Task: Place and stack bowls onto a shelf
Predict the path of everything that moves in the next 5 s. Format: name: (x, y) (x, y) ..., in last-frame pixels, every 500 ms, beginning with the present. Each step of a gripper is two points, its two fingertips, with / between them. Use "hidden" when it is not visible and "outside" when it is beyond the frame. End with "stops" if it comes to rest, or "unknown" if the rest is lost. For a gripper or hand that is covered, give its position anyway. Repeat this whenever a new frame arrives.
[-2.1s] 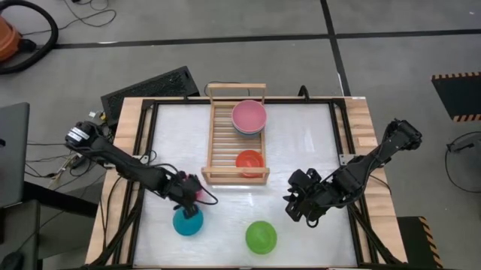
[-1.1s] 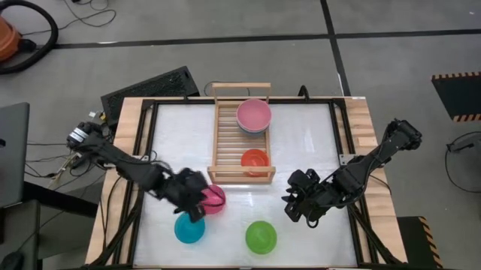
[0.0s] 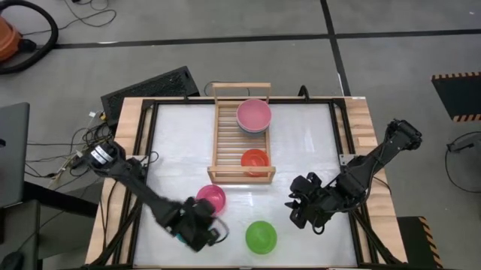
green bowl: (261, 237) (261, 237) (261, 237) (261, 237) (261, 237) (261, 237) (261, 237) (261, 237) (263, 237) (280, 234) (288, 232)
magenta bowl: (211, 199) (211, 199) (211, 199) (211, 199) (211, 199) (218, 203) (235, 208) (240, 208) (240, 208) (256, 202) (265, 199)
teal bowl: (189, 227) (189, 227) (190, 227) (212, 235) (225, 239) (225, 239) (225, 240) (225, 241) (230, 242) (250, 245) (259, 247)
robot's left gripper: (215, 219)/(215, 219) (197, 204)/(197, 204) (175, 221)/(175, 221) (225, 218)/(225, 218) (201, 194)/(201, 194) (193, 185)/(193, 185) (233, 201)/(233, 201) (209, 212)/(209, 212) (209, 239)/(209, 239) (250, 228)/(250, 228) (261, 223)/(261, 223)
robot's right gripper: (285, 204)/(289, 196) (285, 203)/(289, 195) (285, 202)/(288, 194) (285, 203)/(288, 195) (285, 202)/(288, 194) (283, 199)/(287, 191) (283, 199)/(287, 191) (281, 200)/(285, 192) (280, 204)/(283, 195) (283, 208)/(286, 199) (299, 207)/(302, 199)

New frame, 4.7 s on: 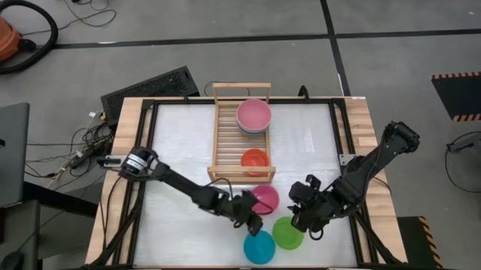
green bowl: (288, 232) (288, 232) (288, 232) (288, 231) (289, 227) (286, 207) (276, 158) (268, 142) (261, 150) (255, 157) (255, 157)
robot's left gripper: (261, 221)/(261, 221) (253, 220)/(253, 220) (217, 192)/(218, 193) (190, 178)/(191, 187) (187, 177)/(189, 186) (178, 171)/(179, 179) (168, 164)/(169, 173) (163, 155)/(164, 164) stops
robot's right gripper: (288, 207)/(291, 199) (295, 219)/(298, 210) (293, 218)/(297, 205) (290, 221)/(296, 209) (293, 222)/(293, 221) (296, 204)/(297, 204) (295, 137)/(295, 137) (272, 148)/(272, 148) (265, 157)/(265, 157) stops

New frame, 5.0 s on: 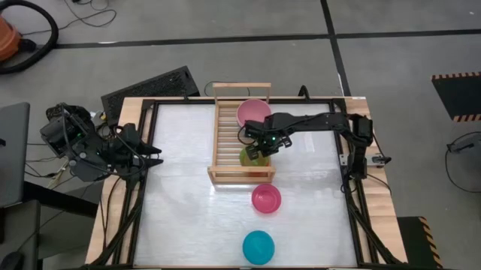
magenta bowl: (266, 199) (266, 199) (266, 199) (266, 199) (266, 199) (266, 199) (266, 199) (268, 201) (272, 204) (273, 183) (264, 143)
robot's left gripper: (163, 152)/(164, 161) (163, 152)/(164, 160) (163, 152)/(164, 160) (163, 152)/(164, 160) (163, 151)/(165, 159) (163, 143)/(166, 151) (163, 140)/(166, 149) (163, 141)/(166, 150) (163, 140)/(166, 149) (163, 140)/(166, 149) (163, 135)/(167, 143)
robot's right gripper: (265, 156)/(266, 156) (265, 156)/(266, 155) (264, 156)/(268, 154) (263, 153)/(271, 149) (295, 157)/(303, 154) (288, 193)/(298, 190) (274, 198)/(285, 196) (279, 203)/(283, 202) (281, 203)/(282, 203) (283, 169)/(283, 169) (273, 142)/(273, 142)

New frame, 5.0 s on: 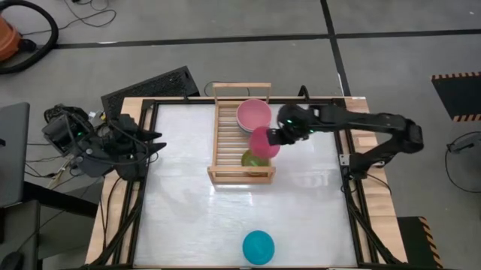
magenta bowl: (264, 143) (258, 153) (256, 157) stops
teal bowl: (259, 248) (259, 248) (259, 248) (259, 248) (259, 248) (259, 248) (259, 248) (263, 243) (268, 238) (273, 160) (266, 145)
robot's right gripper: (273, 142)/(273, 142) (267, 152)/(267, 151) (264, 156)/(265, 155) (262, 155)/(269, 154) (271, 157)/(277, 155) (271, 221)/(277, 216) (267, 235)/(273, 229) (267, 238)/(272, 234) (277, 230)/(277, 230) (284, 159)/(284, 159) (276, 137)/(276, 137)

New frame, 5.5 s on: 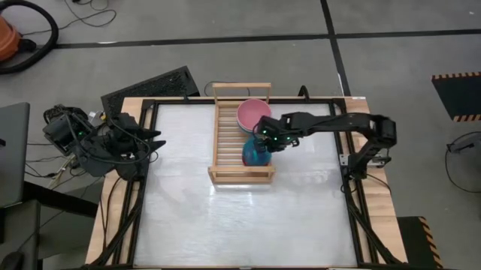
robot's left gripper: (162, 134)/(166, 142) (162, 134)/(166, 142) (162, 134)/(166, 142) (162, 132)/(166, 140) (163, 140)/(167, 148) (156, 133)/(156, 143) (162, 158)/(157, 166) (167, 160)/(164, 168) (182, 175)/(180, 182) (174, 197)/(168, 204) (158, 216)/(148, 221)
robot's right gripper: (268, 150)/(269, 150) (268, 152)/(269, 151) (266, 150)/(271, 149) (274, 133)/(278, 132) (312, 142)/(310, 136) (327, 152)/(323, 145) (328, 160)/(323, 153) (315, 171)/(312, 164) (310, 174)/(307, 167) (305, 178)/(303, 170) (305, 178)/(302, 171)

